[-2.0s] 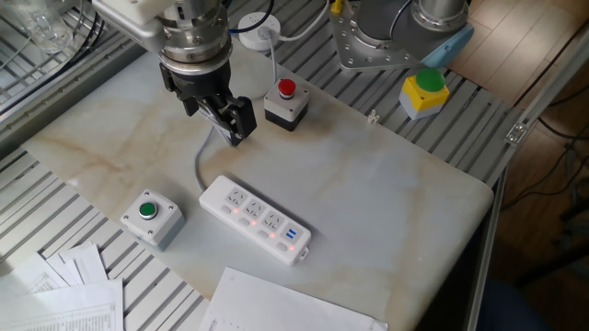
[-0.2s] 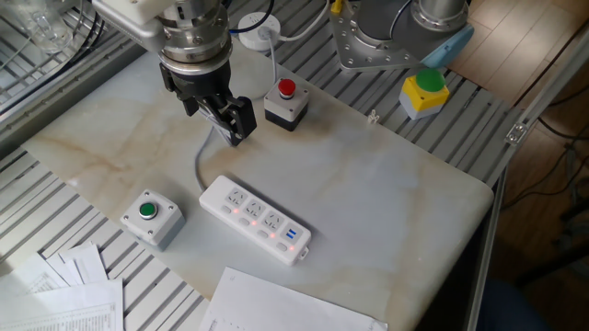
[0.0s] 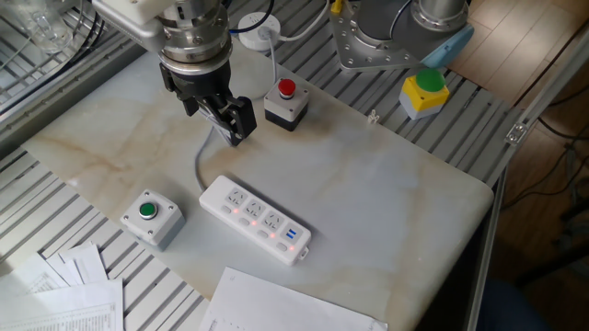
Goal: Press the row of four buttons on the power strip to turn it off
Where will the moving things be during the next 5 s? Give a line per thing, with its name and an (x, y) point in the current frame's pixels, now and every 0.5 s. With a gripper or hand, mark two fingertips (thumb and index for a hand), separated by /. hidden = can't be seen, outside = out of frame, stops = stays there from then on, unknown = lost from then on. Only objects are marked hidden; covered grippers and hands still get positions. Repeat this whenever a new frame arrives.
white paper sheet: (285, 314) (285, 314) (285, 314) (285, 314) (285, 314) (285, 314) (284, 313) (278, 305) stops
human hand: outside outside outside outside outside outside outside (383, 294)/(364, 268) (343, 289)/(327, 269) stops
gripper: (237, 138)/(197, 111) (210, 131)/(209, 131) (186, 133)/(186, 133) (198, 127)/(198, 127) (216, 126)/(215, 126) (214, 148)/(213, 148) (215, 165)/(214, 165) (218, 162)/(217, 162) (213, 160)/(213, 159) (215, 175)/(215, 174) (224, 198)/(223, 198)

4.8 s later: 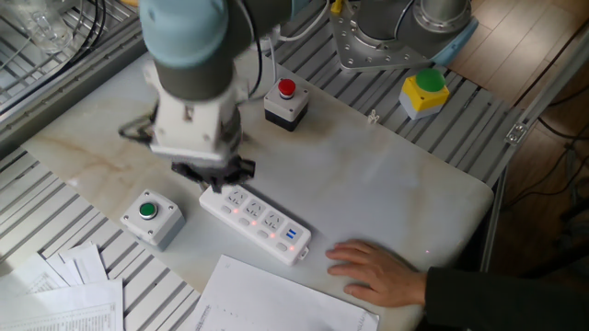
white power strip: (255, 221) (255, 221) (255, 221) (253, 218) (239, 211) (230, 207) (230, 207) (230, 207) (230, 207) (214, 200) (203, 196)
human hand: (345, 289)/(329, 270) (345, 289)/(329, 270) (345, 289)/(329, 270) (331, 287)/(311, 258) (307, 281)/(288, 245) (298, 278)/(281, 244) (298, 279)/(282, 246) (298, 279)/(282, 246) (298, 279)/(282, 245) (280, 271)/(265, 236) (270, 266)/(255, 232)
gripper: (220, 188)/(219, 187) (226, 202)/(225, 202) (227, 205)/(226, 205) (228, 206)/(227, 206) (236, 206)/(235, 206) (228, 210)/(227, 210) (217, 208)/(217, 208) (219, 207)/(218, 207) (221, 210)/(221, 210) (235, 208)/(234, 208) (230, 213)/(229, 213)

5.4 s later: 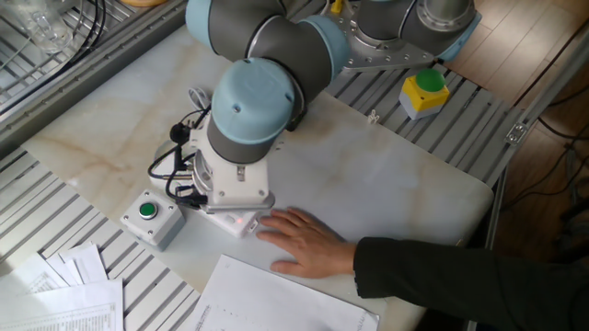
white power strip: (203, 196) (203, 196) (203, 196) (203, 196) (190, 185) stops
human hand: (272, 266)/(257, 234) (272, 266)/(257, 234) (271, 266)/(255, 234) (270, 266)/(253, 233) (252, 258)/(237, 222) (261, 247)/(252, 228) (263, 244)/(256, 233) (263, 244)/(255, 233) (261, 246)/(250, 231) (256, 249)/(240, 229) (253, 249)/(237, 229)
gripper: (213, 209)/(212, 209) (208, 204)/(207, 204) (212, 204)/(212, 204) (225, 202)/(224, 202) (225, 205)/(225, 205) (215, 205)/(214, 205) (209, 206)/(209, 206) (216, 208)/(216, 208) (227, 203)/(226, 203) (221, 204)/(220, 204) (213, 200)/(212, 200)

